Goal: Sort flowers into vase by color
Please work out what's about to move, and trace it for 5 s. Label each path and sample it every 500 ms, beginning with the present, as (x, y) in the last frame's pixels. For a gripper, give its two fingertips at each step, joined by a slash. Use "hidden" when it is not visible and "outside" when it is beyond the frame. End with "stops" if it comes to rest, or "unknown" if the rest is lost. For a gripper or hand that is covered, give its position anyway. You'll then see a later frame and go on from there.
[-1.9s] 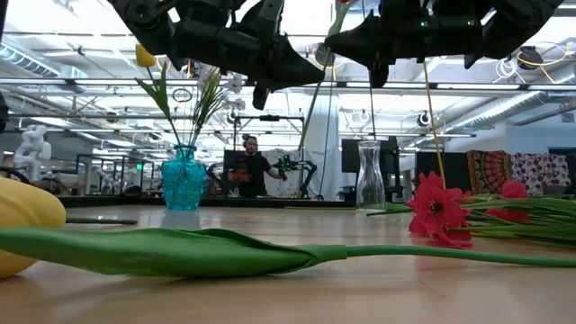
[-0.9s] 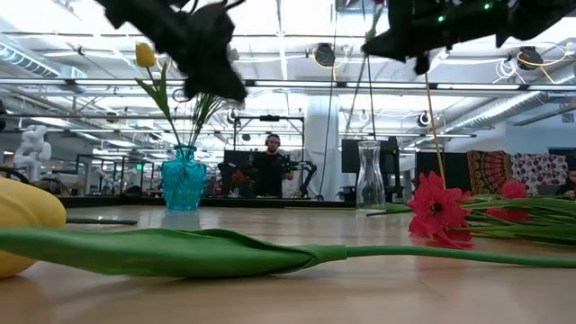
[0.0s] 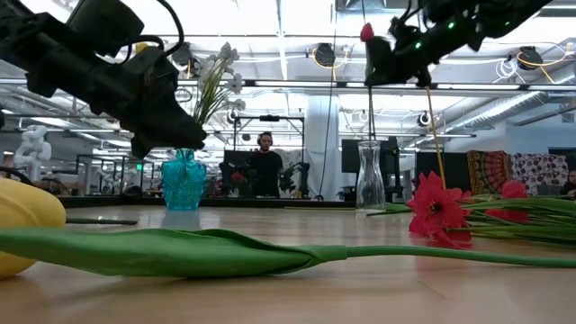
red tulip: (370, 79) (364, 101) (359, 122) stops
red tulip: (389, 207) (389, 207) (389, 207) (389, 207) (389, 207) (389, 207) (389, 207) (389, 207) (391, 207) (395, 206) (402, 206)
robot's right gripper: (365, 87)/(365, 87) (356, 124)/(360, 125) (367, 105)/(377, 107) (410, 129)/(419, 129) (420, 165)/(431, 166) (405, 183)/(415, 183) (391, 197)/(400, 197) (397, 208)/(404, 207) (408, 211)/(414, 210) (423, 212)/(424, 212) (442, 167)/(442, 167)

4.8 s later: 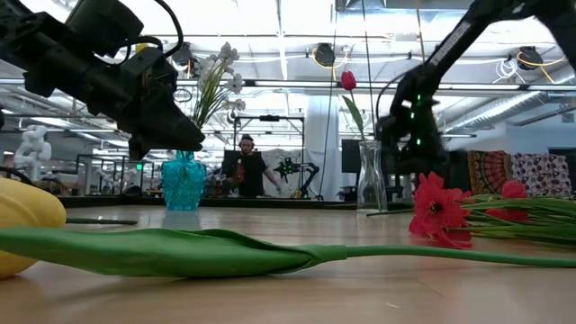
red tulip: (398, 206) (409, 206) (419, 206) (430, 206) (430, 206) (432, 206) (445, 173) (447, 118) (424, 72) (397, 83) (383, 110)
robot's left gripper: (202, 148)/(204, 139) (202, 147)/(205, 138) (203, 147)/(205, 139) (202, 148)/(205, 139) (199, 152)/(202, 144) (198, 154)/(201, 146) (198, 154)/(201, 146) (199, 154)/(202, 146) (217, 126)/(219, 120) (235, 86)/(236, 86) (312, 67)/(313, 78)
robot's right gripper: (448, 197)/(448, 197) (443, 112)/(443, 112) (453, 116)/(454, 116) (446, 181)/(453, 179) (458, 213)/(464, 210) (456, 219)/(459, 218) (463, 182)/(463, 182) (460, 118)/(460, 118) (424, 78)/(424, 78) (393, 83)/(393, 83) (382, 121)/(382, 121)

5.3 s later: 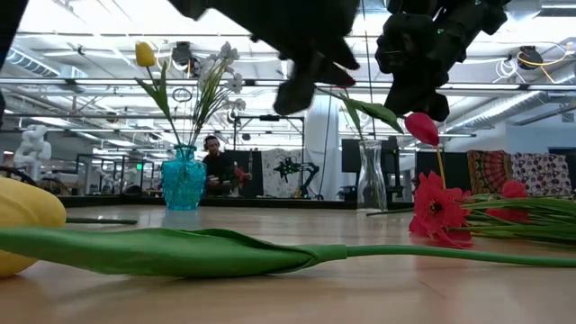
red tulip: (383, 111) (383, 111) (383, 111) (383, 109) (369, 122) (356, 134) (351, 105) (362, 69) (365, 60) stops
robot's left gripper: (358, 66)/(354, 81) (366, 89)/(361, 102) (361, 96)/(358, 104) (362, 96)/(359, 103) (359, 101)/(358, 102) (334, 128)/(334, 129) (345, 122)/(345, 122) (376, 79)/(376, 79) (383, 51)/(383, 51) stops
robot's right gripper: (383, 120)/(383, 120) (383, 120)/(383, 120) (384, 118)/(384, 118) (383, 115)/(383, 115) (381, 115)/(381, 115) (382, 101)/(385, 109) (441, 97)/(445, 103) (396, 68)/(396, 78) (380, 42)/(378, 51) (372, 36)/(371, 45) (356, 38)/(356, 42)

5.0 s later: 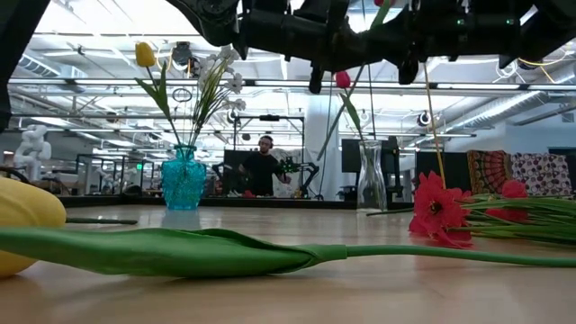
red tulip: (365, 56) (368, 56) (379, 55) (391, 55) (381, 48) (364, 77) (361, 109) (365, 120) (369, 123) stops
robot's left gripper: (384, 54)/(384, 53) (382, 61)/(385, 56) (362, 78)/(368, 67) (314, 79)/(317, 67) (270, 70)/(270, 56) (268, 76)/(269, 63) (266, 80)/(267, 67) (266, 79)/(266, 66) (266, 80)/(266, 67) (266, 81)/(266, 68) (262, 92)/(264, 80)
robot's right gripper: (356, 38)/(356, 42) (356, 41)/(356, 42) (369, 46)/(369, 46) (378, 59)/(378, 59) (371, 38)/(371, 38) (351, 79)/(351, 79) (353, 112)/(353, 112) (352, 115)/(355, 116) (361, 105)/(368, 109) (379, 106)/(387, 110) (412, 109)/(420, 114)

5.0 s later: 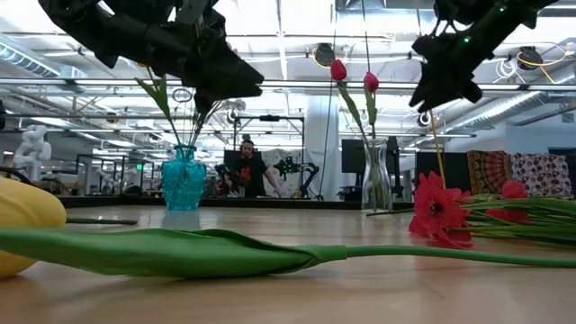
bunch of red flowers: (76, 221) (76, 221) (76, 221) (76, 221) (76, 221) (76, 221) (73, 221) (80, 221) (132, 200) (194, 188) (237, 199)
robot's left gripper: (263, 91)/(264, 79) (259, 99)/(262, 88) (246, 112)/(248, 102) (237, 122)/(240, 113) (217, 145)/(224, 136) (110, 153)/(116, 145) outside outside (124, 217)/(123, 217) (285, 165)/(285, 165) (306, 179)/(307, 179)
robot's right gripper: (410, 107)/(418, 112) (427, 118)/(429, 120) (430, 149)/(430, 149) (400, 130)/(400, 130) (399, 132)/(400, 132) (402, 155)/(402, 155) (402, 164)/(402, 164) (401, 164)/(401, 164) (397, 159)/(397, 159) (392, 153)/(392, 153) (405, 161)/(405, 161)

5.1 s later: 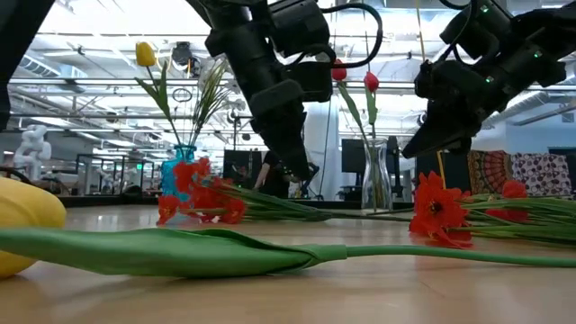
bunch of red flowers: (248, 202) (248, 202) (248, 202) (248, 202) (248, 201) (259, 185) (311, 121) (364, 57) (391, 28) (381, 51) (370, 75)
robot's left gripper: (306, 179)/(307, 179) (282, 156)/(281, 155) (235, 119)/(233, 110) (217, 124)/(214, 113) (217, 122)/(214, 111) (217, 125)/(214, 116) (218, 124)/(215, 117) (218, 123)/(215, 116) (218, 123)/(215, 115) stops
robot's right gripper: (403, 155)/(403, 155) (371, 128)/(371, 128) (330, 160)/(330, 160) (326, 194)/(325, 194) (319, 218)/(318, 216) (320, 220)/(320, 220) (335, 147)/(335, 148) (388, 82)/(388, 82) (385, 46)/(385, 46) (374, 70)/(374, 70) (364, 99)/(364, 100)

